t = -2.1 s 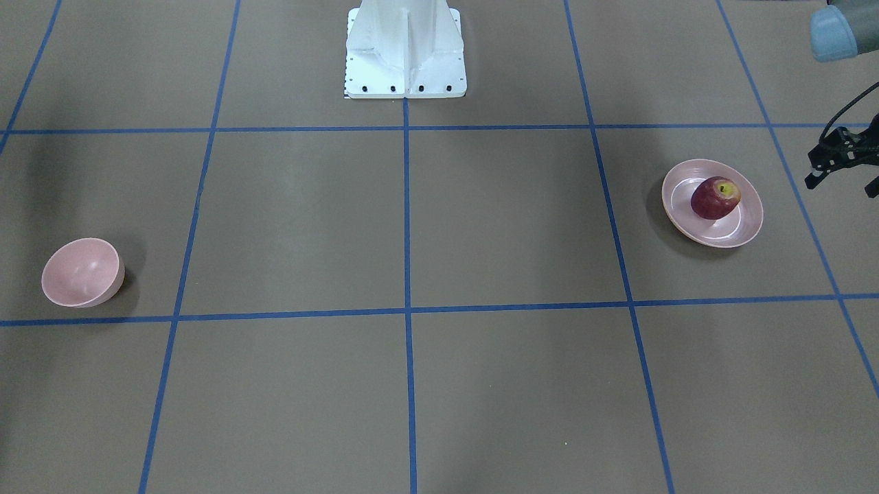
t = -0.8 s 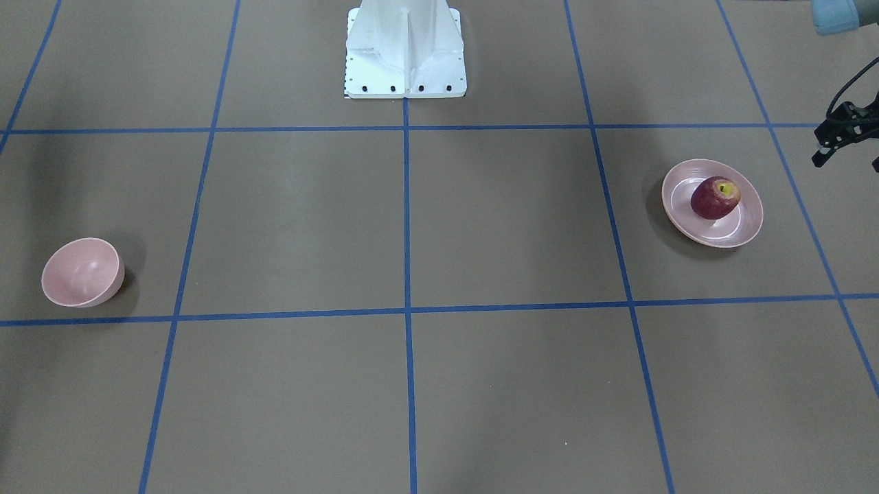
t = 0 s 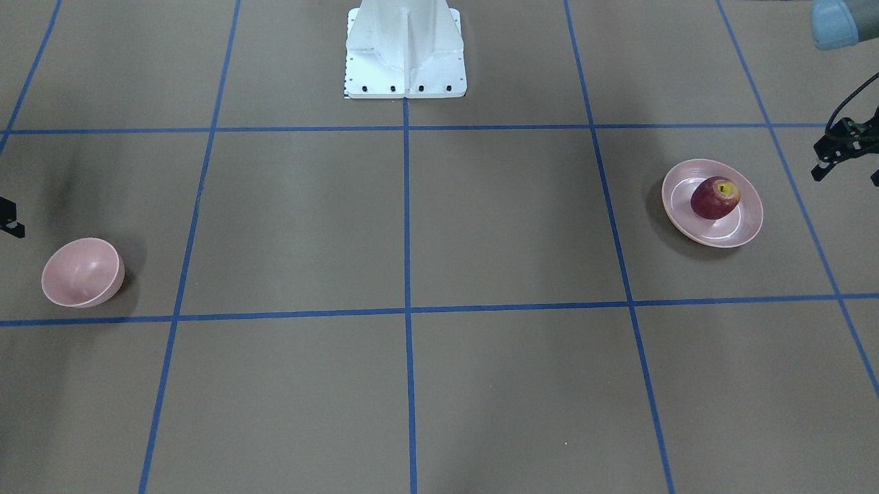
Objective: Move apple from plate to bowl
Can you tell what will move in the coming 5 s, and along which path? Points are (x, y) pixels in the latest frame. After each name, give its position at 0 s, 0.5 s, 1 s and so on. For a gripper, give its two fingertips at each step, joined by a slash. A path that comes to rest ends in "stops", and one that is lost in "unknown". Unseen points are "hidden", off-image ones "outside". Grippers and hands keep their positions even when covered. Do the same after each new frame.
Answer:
small pink bowl: (82, 272) (82, 272) (87, 271) (102, 268) (117, 265) (205, 266) (314, 267) (397, 268) stops
robot's left gripper: (872, 184)/(816, 178) (871, 183)/(816, 176) (872, 183)/(815, 177) (871, 183)/(815, 177) (871, 182)/(815, 176) (870, 181)/(815, 175) (870, 180)/(815, 175) (864, 179)/(810, 172) (846, 182)/(795, 176) (772, 190)/(726, 185) (742, 191)/(697, 187)
robot's right gripper: (20, 233)/outside (68, 263)/(13, 278) (70, 270)/(26, 280) (52, 275)/(49, 276) (66, 275)/(64, 276) (229, 257)/(226, 257) (341, 262)/(339, 262) (366, 269)/(364, 269) (380, 269)/(354, 267) (229, 242)/(176, 240) (122, 223)/(66, 226)

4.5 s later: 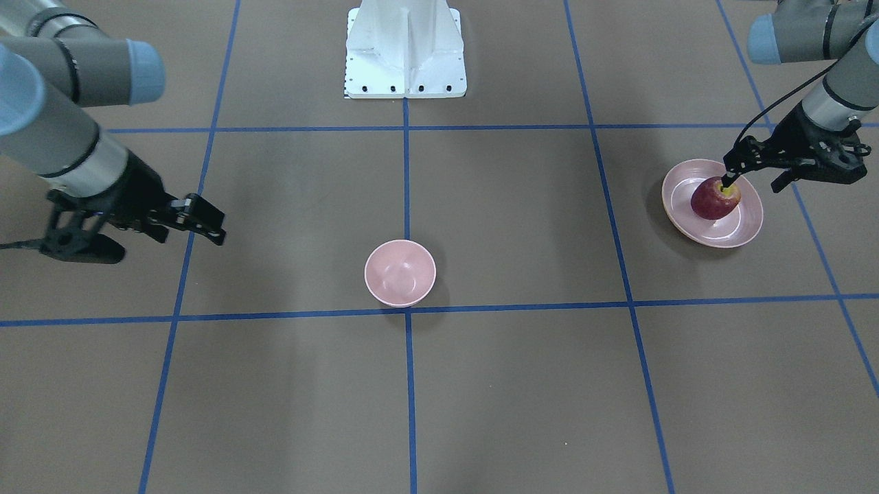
red apple: (716, 198) (716, 198) (716, 198) (716, 198) (629, 202) (533, 207) (438, 212) (413, 233) (406, 258) (401, 276) (401, 276)
robot's left gripper: (771, 190)/(725, 185) (742, 191)/(697, 187) (741, 195)/(697, 192) (735, 200)/(694, 197) (721, 182)/(685, 177) (636, 171)/(595, 169) (464, 191)/(420, 195) (416, 244)/(372, 250) (421, 265)/(378, 269) (425, 266)/(381, 270) (431, 258)/(380, 262)
robot's right gripper: (226, 242)/(173, 239) (122, 223)/(66, 226) (112, 223)/(56, 225) (108, 223)/(52, 225) (93, 221)/(37, 223) (10, 195)/outside outside stops

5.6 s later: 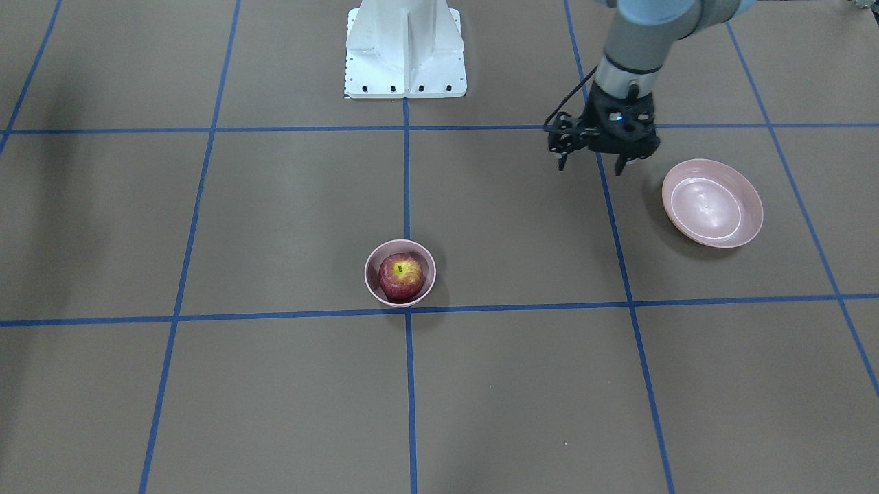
robot's left gripper: (611, 175)/(560, 170) (782, 181)/(728, 170) (820, 191)/(769, 180) (847, 177)/(796, 166) (861, 169)/(808, 159) stops

